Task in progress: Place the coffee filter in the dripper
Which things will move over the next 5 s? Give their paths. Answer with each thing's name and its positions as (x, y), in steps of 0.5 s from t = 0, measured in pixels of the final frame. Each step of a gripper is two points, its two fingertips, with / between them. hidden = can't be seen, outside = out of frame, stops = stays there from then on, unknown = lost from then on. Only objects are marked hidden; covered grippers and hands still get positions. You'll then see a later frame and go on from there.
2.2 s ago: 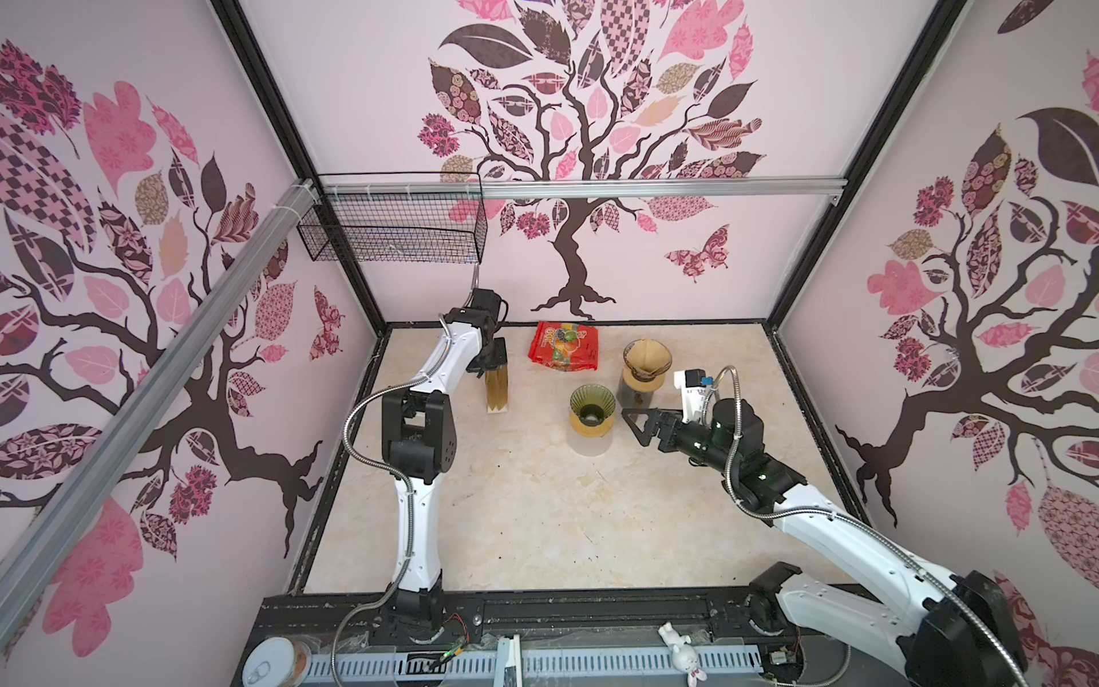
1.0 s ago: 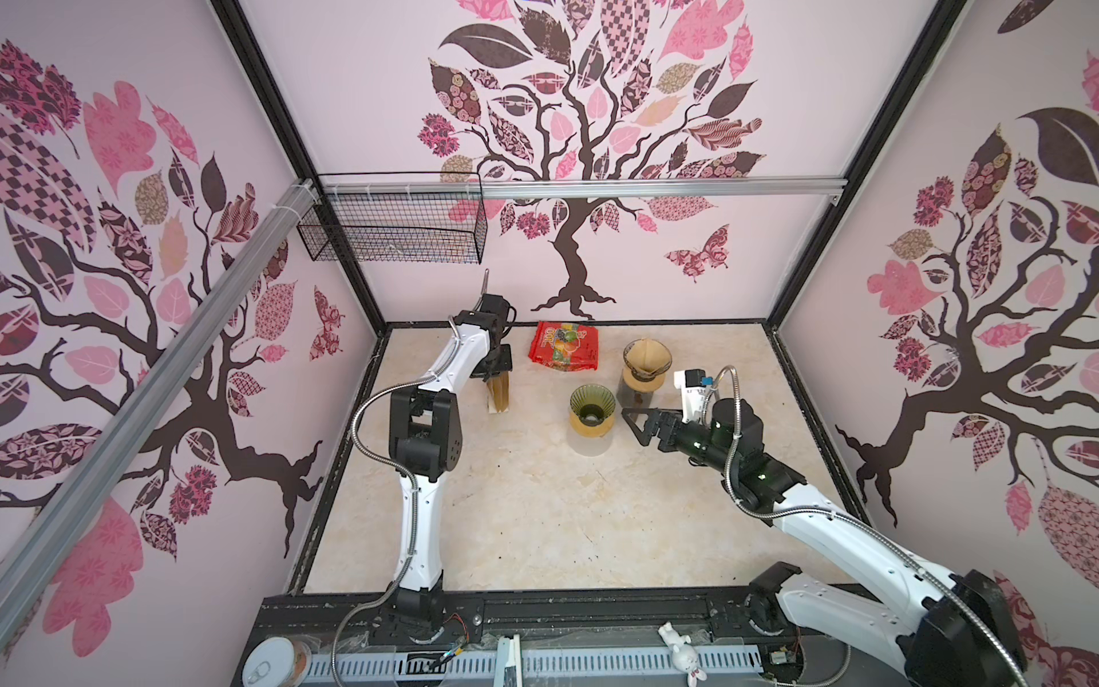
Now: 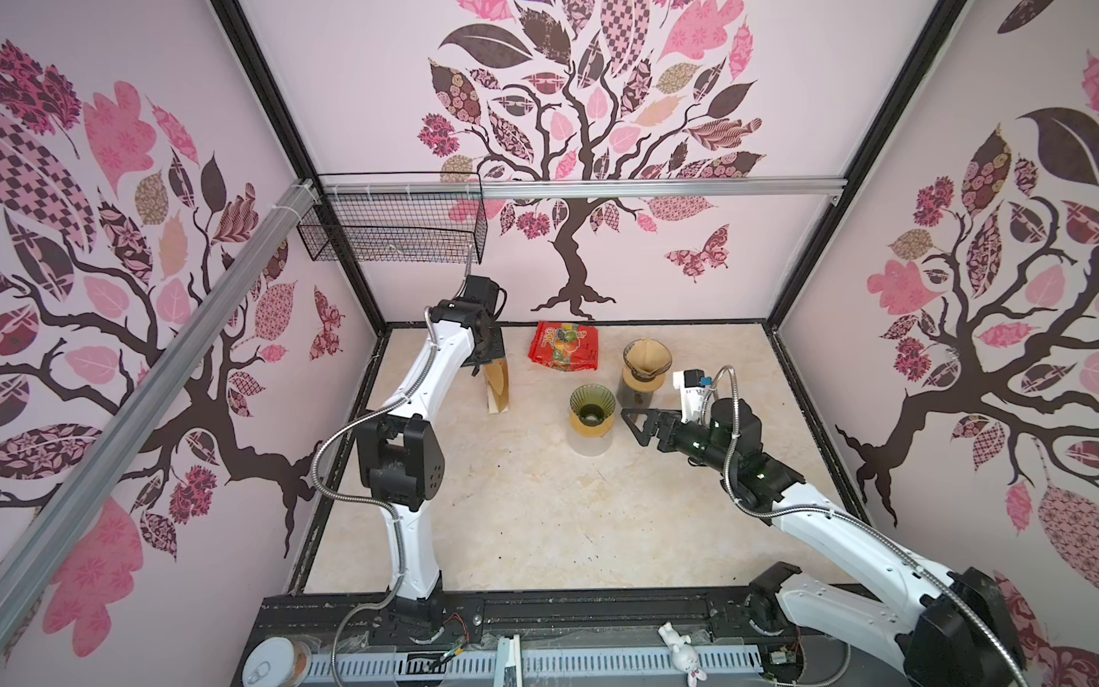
brown paper coffee filter: (498, 381) (504, 381) (538, 391) (579, 409) (586, 413) stops
left gripper: (496, 362)/(493, 362) (502, 363)/(499, 362) (535, 375)/(533, 372) (577, 392)/(575, 388) (585, 393)/(583, 389) (587, 391)/(586, 387) (587, 392)/(586, 388) stops
right gripper: (622, 412)/(644, 443) (622, 412)/(645, 443) (630, 406)/(650, 438) (625, 401)/(642, 435) (603, 408)/(622, 442) (596, 410)/(613, 442) (594, 409)/(607, 438) (599, 402)/(608, 429) stops

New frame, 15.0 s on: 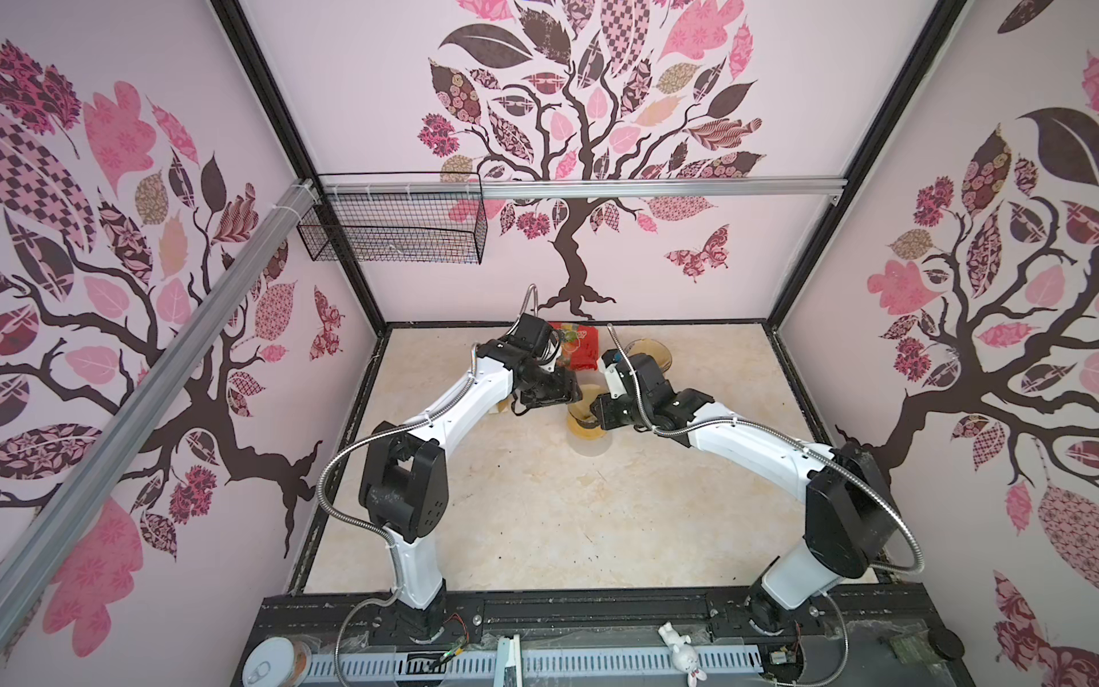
left gripper: (580, 398)/(575, 380) (572, 397)/(568, 379) (572, 401)/(568, 383) (572, 395)/(568, 376) (561, 382)/(558, 360) (537, 388)/(536, 362) (511, 409)/(511, 382) (484, 418)/(473, 392) (464, 426)/(448, 400) (452, 448)/(431, 427) (453, 414)/(394, 435)
right gripper: (589, 405)/(596, 424) (590, 404)/(597, 424) (593, 399)/(602, 420) (595, 395)/(606, 417) (592, 390)/(604, 414) (602, 376)/(613, 404) (631, 364)/(640, 397) (663, 377)/(664, 411) (669, 375)/(667, 408) (692, 380)/(687, 414) (709, 383)/(700, 416)

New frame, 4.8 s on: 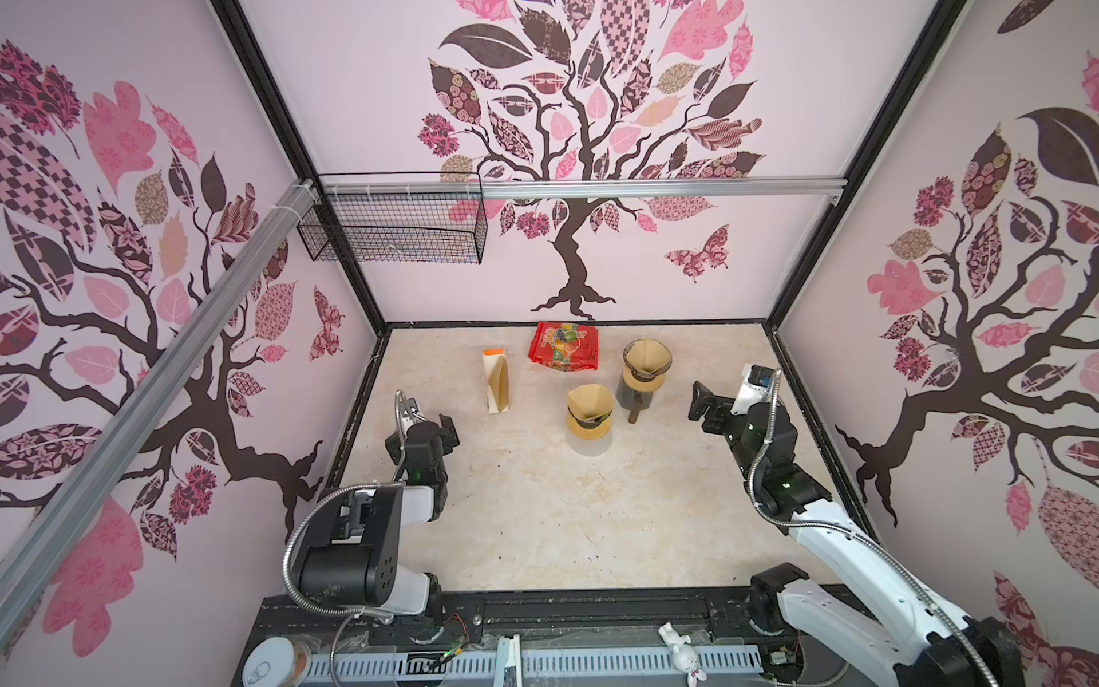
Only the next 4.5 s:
right gripper: (695, 383)/(690, 417) (714, 389)/(704, 421) (714, 407)/(704, 439) stops

